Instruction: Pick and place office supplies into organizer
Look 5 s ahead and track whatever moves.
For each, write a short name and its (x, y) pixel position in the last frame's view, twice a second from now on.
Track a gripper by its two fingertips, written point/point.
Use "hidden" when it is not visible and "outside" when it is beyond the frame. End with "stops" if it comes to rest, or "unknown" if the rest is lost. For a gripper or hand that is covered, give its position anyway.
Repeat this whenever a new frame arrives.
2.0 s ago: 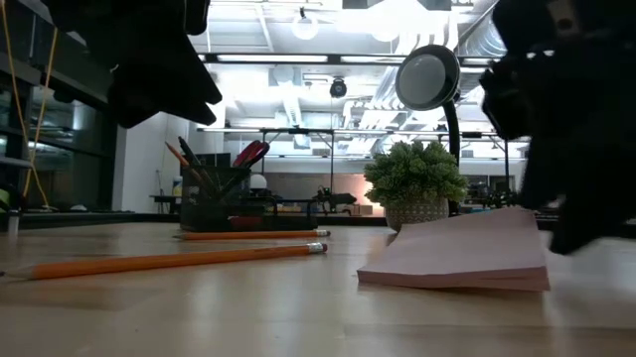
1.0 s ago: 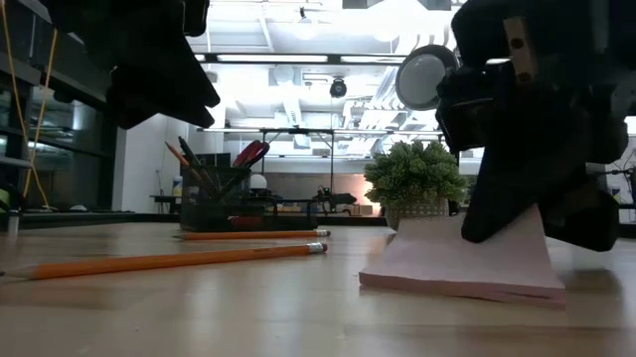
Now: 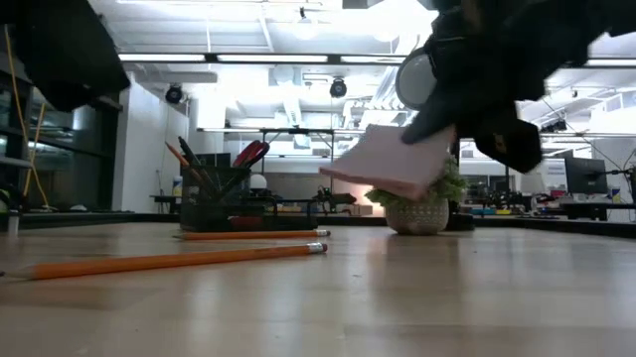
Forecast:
pink sticky note pad: (392, 163) (331, 117) (311, 127) (296, 163) (286, 184) (285, 207) (285, 216) stops
robot's left gripper: (122, 84)/(106, 53) (119, 75)/(101, 45) (118, 78)/(97, 51) (123, 79)/(103, 53) (125, 79)/(105, 53) (127, 78)/(108, 53) (127, 79)/(108, 54) (123, 78)/(102, 52) (132, 87)/(117, 65) (197, 80)/(196, 56) (253, 132)/(251, 116)
robot's right gripper: (406, 145)/(407, 146) (344, 111)/(344, 112) (319, 122)/(319, 122) (302, 156)/(303, 156) (284, 170)/(285, 170) (276, 168)/(287, 172) (273, 167)/(290, 174) (285, 140)/(293, 150) (424, 113)/(413, 120) (448, 83)/(433, 89) (484, 33)/(469, 42)

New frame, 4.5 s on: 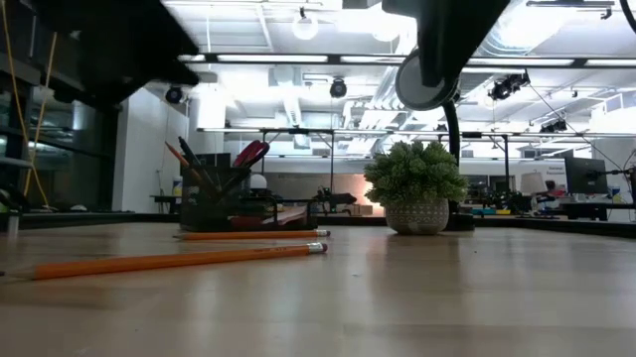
robot's left gripper: (197, 80)/(196, 56) (253, 132)/(251, 116) (281, 179)/(284, 170) (284, 178)/(287, 170) (285, 178)/(287, 169) (284, 177)/(285, 168) (282, 178)/(283, 168) (262, 195)/(268, 184) (290, 196)/(296, 192) (314, 186)/(319, 183) (302, 241)/(309, 239)
robot's right gripper: (448, 83)/(433, 89) (484, 33)/(469, 42) outside outside outside outside outside (565, 22)/(565, 22) (554, 21)/(554, 22) (560, 14)/(560, 15) (557, 13)/(557, 13)

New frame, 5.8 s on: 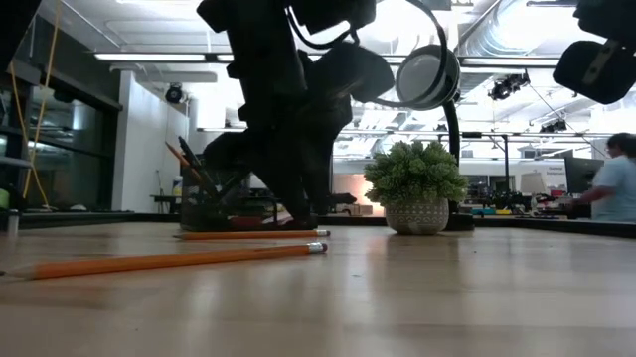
orange pencil: (165, 261) (165, 261) (165, 261) (165, 261) (149, 262) (145, 262) (145, 262) (145, 262) (145, 262) (145, 262) (162, 255)
robot's left gripper: (307, 220)/(322, 214) (315, 229)/(346, 219) (320, 226)/(341, 220) (320, 227)/(341, 221) (332, 249)/(354, 246) (327, 217)/(346, 215) (310, 222)/(330, 220) (306, 246)/(326, 246) (296, 252)/(316, 254) (300, 251)/(317, 253) (329, 252)/(331, 253)

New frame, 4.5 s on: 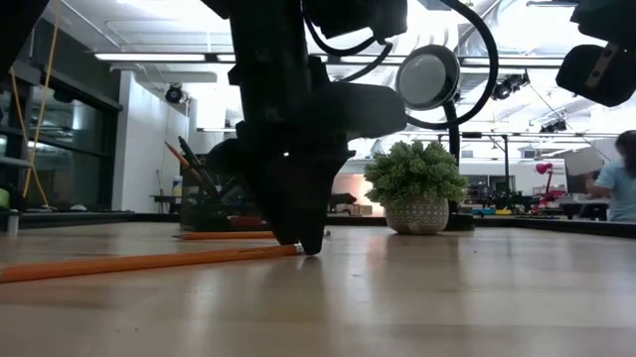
orange pencil: (145, 262) (162, 255) (188, 196) (214, 137) (235, 117) (255, 107) (263, 100) (254, 97) (221, 75) (231, 96) (241, 117)
robot's left gripper: (300, 251)/(317, 253) (329, 252)/(331, 253) (341, 239)/(341, 239) (348, 144)/(348, 144) (349, 78)/(349, 78) (331, 86)/(331, 86) (315, 94)/(315, 94) (303, 86)/(303, 86) (273, 61)/(273, 61) (277, 73)/(277, 73) (277, 78)/(277, 78)
robot's right gripper: (580, 13)/(580, 14) (580, 13)/(580, 15) (581, 15)/(580, 16) (573, 25)/(572, 26) (573, 24)/(572, 26) (571, 25)/(571, 26) (539, 42)/(539, 42) (522, 52)/(522, 53) (509, 60)/(509, 61) (499, 64)/(499, 64) (487, 69)/(486, 70)

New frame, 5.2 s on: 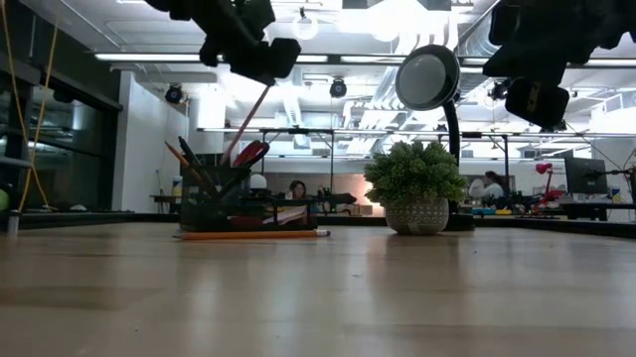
orange pencil: (244, 125) (249, 125) (253, 125) (241, 136) (227, 151) (223, 160) (230, 170) stops
robot's left gripper: (275, 81)/(275, 81) (260, 108)/(260, 108) (275, 92)/(275, 92) (278, 69)/(278, 69) (264, 104)/(264, 104) (249, 116)/(250, 117) (248, 111)/(258, 111) (285, 76)/(297, 73) (306, 85)/(313, 81) (333, 142)/(342, 138) (332, 180)/(340, 179)
robot's right gripper: (484, 71)/(484, 72) (483, 72)/(483, 72) (482, 72)/(482, 73) (482, 72)/(482, 73) (469, 81)/(469, 81) (468, 81)/(468, 82) (468, 82)/(468, 82) (473, 81)/(473, 82) (479, 76)/(479, 77) (474, 75)/(474, 76) (479, 69)/(479, 71)

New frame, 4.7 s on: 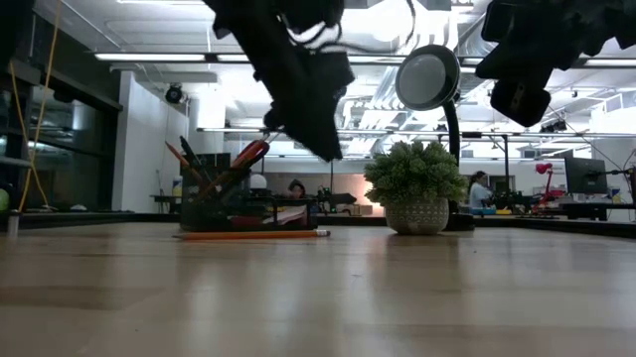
orange pencil: (252, 235) (252, 235) (252, 235) (252, 235) (252, 235) (252, 235) (251, 234) (260, 206) (275, 149) (269, 103) (263, 115)
robot's left gripper: (334, 157)/(343, 156) (328, 184)/(335, 185) (324, 215)/(332, 218) (326, 223)/(333, 225) (326, 224)/(333, 226) (324, 231)/(331, 233) (327, 234)/(327, 234) (334, 202)/(334, 202) (348, 118)/(348, 118) (317, 72)/(317, 72) (301, 79)/(301, 79)
robot's right gripper: (475, 72)/(475, 73) (480, 69)/(479, 71) (478, 70)/(477, 72) (477, 70)/(477, 72) (477, 70)/(476, 72) (474, 72)/(474, 74) (472, 73)/(472, 75) (474, 76)/(473, 78) (478, 81)/(478, 83) (484, 81)/(484, 83) (487, 79)/(487, 81)

